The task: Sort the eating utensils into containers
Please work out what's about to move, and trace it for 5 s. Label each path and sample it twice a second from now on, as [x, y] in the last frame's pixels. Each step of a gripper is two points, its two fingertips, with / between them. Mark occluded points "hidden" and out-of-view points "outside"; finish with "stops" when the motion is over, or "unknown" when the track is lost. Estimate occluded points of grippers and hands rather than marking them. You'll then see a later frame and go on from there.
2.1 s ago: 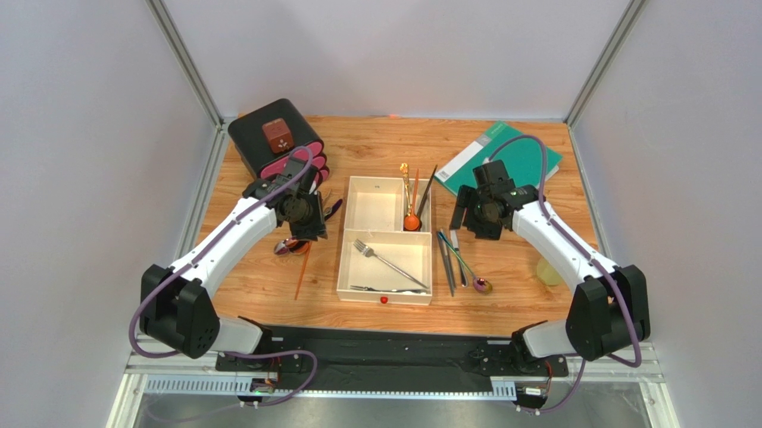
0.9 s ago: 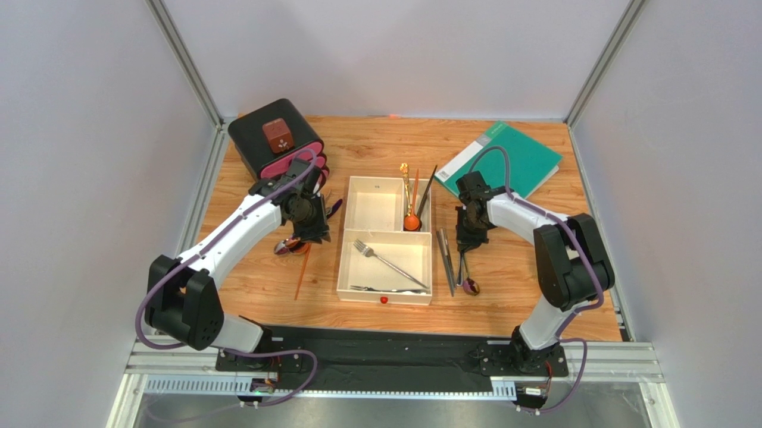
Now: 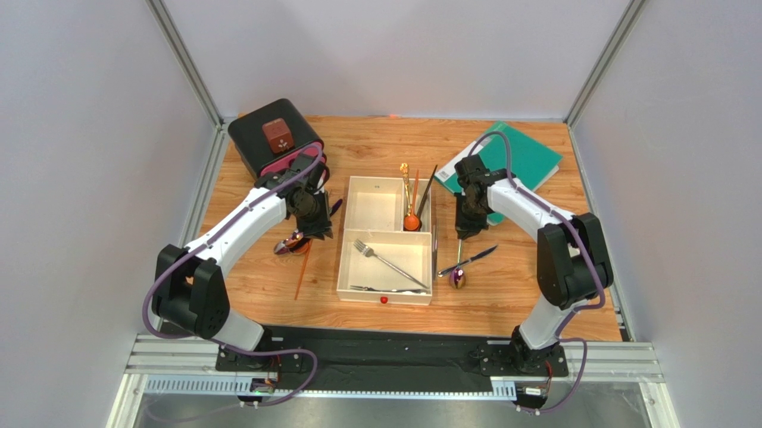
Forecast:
iridescent purple spoon: [458, 259] [452, 231] [438, 208] [424, 201] [417, 204] stops
robot's left gripper: [325, 237]/[331, 235] [326, 233]/[332, 232] [326, 234]/[332, 233] [322, 233]/[328, 232] [321, 232]/[327, 231] [321, 232]/[327, 231] [321, 232]/[327, 231] [321, 233]/[327, 232] [320, 238]/[327, 237] [316, 245]/[322, 244] [312, 246]/[318, 245]
robot's right gripper: [462, 237]/[462, 237] [457, 220]/[457, 220] [444, 164]/[444, 164] [430, 173]/[430, 173] [418, 184]/[418, 184] [415, 193]/[425, 195] [438, 197]/[450, 201] [451, 224]/[468, 234] [445, 247]/[462, 256] [453, 258]/[465, 266] [452, 265]/[461, 272]

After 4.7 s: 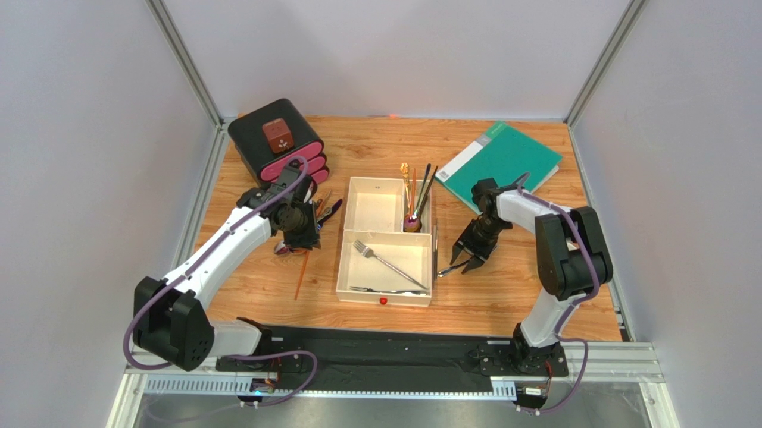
shiny steel knife: [467, 262] [466, 263] [465, 257] [458, 236] [435, 226] [408, 234] [392, 253] [386, 270] stops
robot's left gripper: [313, 247]/[319, 245] [312, 246]/[318, 245] [313, 247]/[319, 246] [317, 249]/[323, 248] [319, 249]/[325, 247] [321, 248]/[327, 247] [321, 249]/[326, 248] [315, 262]/[320, 261] [307, 256]/[314, 254] [300, 228]/[308, 225] [283, 207]/[296, 205]
robot's right gripper: [452, 263]/[462, 271] [456, 271]/[456, 271] [462, 263]/[462, 263] [453, 234]/[453, 234] [442, 231]/[442, 231] [413, 240]/[413, 240] [402, 260]/[402, 260] [400, 280]/[400, 280] [401, 276]/[406, 266] [398, 252]/[408, 242] [435, 212]/[455, 210]

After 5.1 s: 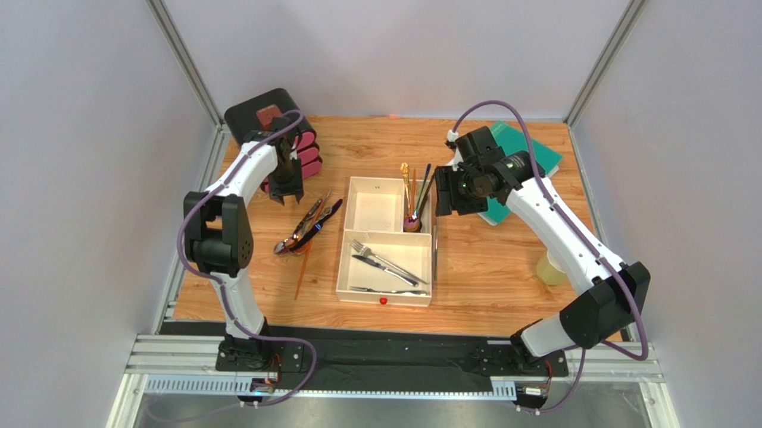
robot's left gripper: [284, 203]/[297, 202] [290, 208]/[300, 207] [289, 213]/[300, 212] [281, 225]/[291, 224] [293, 230]/[303, 230] [300, 227]/[309, 227] [297, 218]/[307, 218] [291, 229]/[302, 230] [292, 217]/[301, 218] [298, 210]/[307, 211] [298, 218]/[304, 219]
robot's right gripper: [438, 214]/[458, 212] [433, 213]/[452, 212] [426, 215]/[445, 214] [421, 219]/[438, 219] [417, 220]/[434, 220] [415, 222]/[431, 222] [415, 222]/[431, 222] [415, 224]/[431, 224] stops

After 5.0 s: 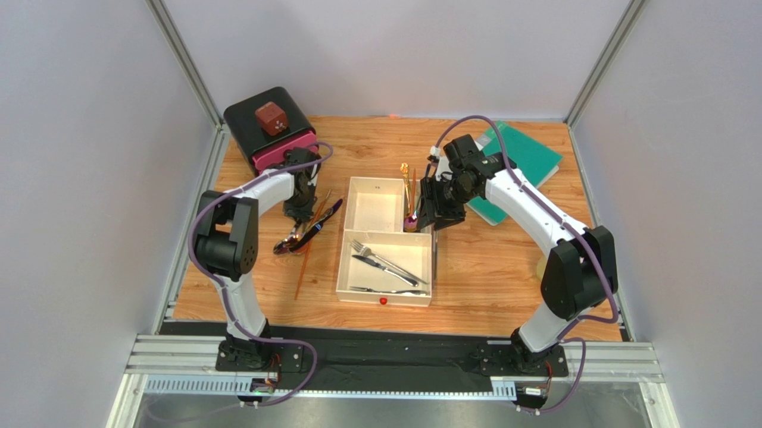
silver spoon: [293, 233] [287, 235] [279, 237] [277, 229] [297, 228] [351, 205] [393, 195] [414, 205] stops
robot's left gripper: [297, 219]/[303, 220] [295, 231]/[297, 232] [283, 227]/[283, 227] [285, 206]/[285, 206] [298, 212]/[298, 212] [363, 184]/[363, 184] [399, 175]/[399, 175] [423, 188]/[423, 188] [423, 196]/[423, 196] [420, 196]/[423, 197] [416, 175]/[423, 177]
robot's right gripper: [419, 228]/[434, 228] [420, 225]/[434, 226] [419, 227]/[434, 228] [427, 232]/[442, 233] [433, 213]/[447, 215] [440, 209]/[455, 213] [467, 216]/[482, 222] [474, 220]/[489, 227] [475, 221]/[490, 228] [473, 223]/[488, 230] [469, 220]/[483, 228]

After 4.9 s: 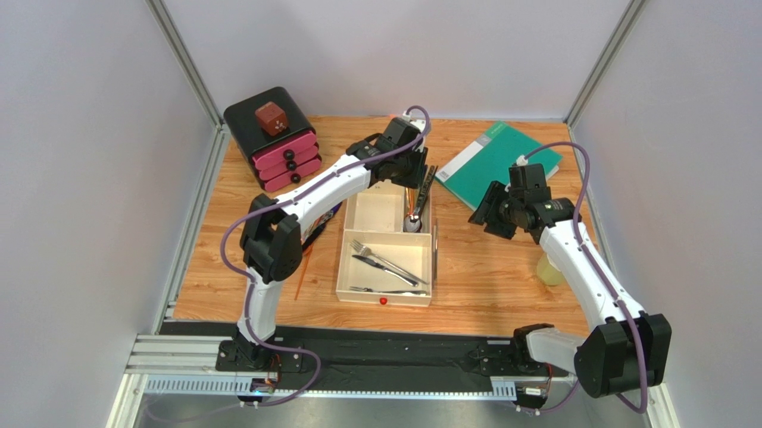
robot's left gripper: [415, 182]/[422, 183] [369, 171]/[378, 172] [315, 211]/[327, 212] [315, 223]/[326, 225] [320, 227]/[325, 227] [319, 225]/[323, 225] [320, 231]/[324, 231] [324, 232]/[329, 232] [322, 231]/[331, 233] [323, 229]/[324, 229] [323, 229]/[325, 229]

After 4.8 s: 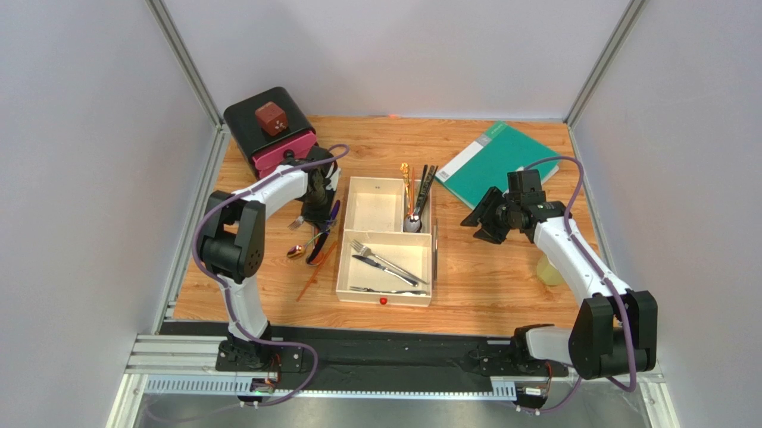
robot's left gripper: [323, 229]/[325, 229] [323, 230]/[325, 230] [325, 231]/[327, 231] [327, 232]/[327, 232] [320, 229]/[323, 229] [304, 235]/[316, 238] [300, 241]/[310, 243] [299, 245]/[306, 247] [300, 246]/[306, 247] [301, 228]/[307, 230] [303, 235]/[310, 236]

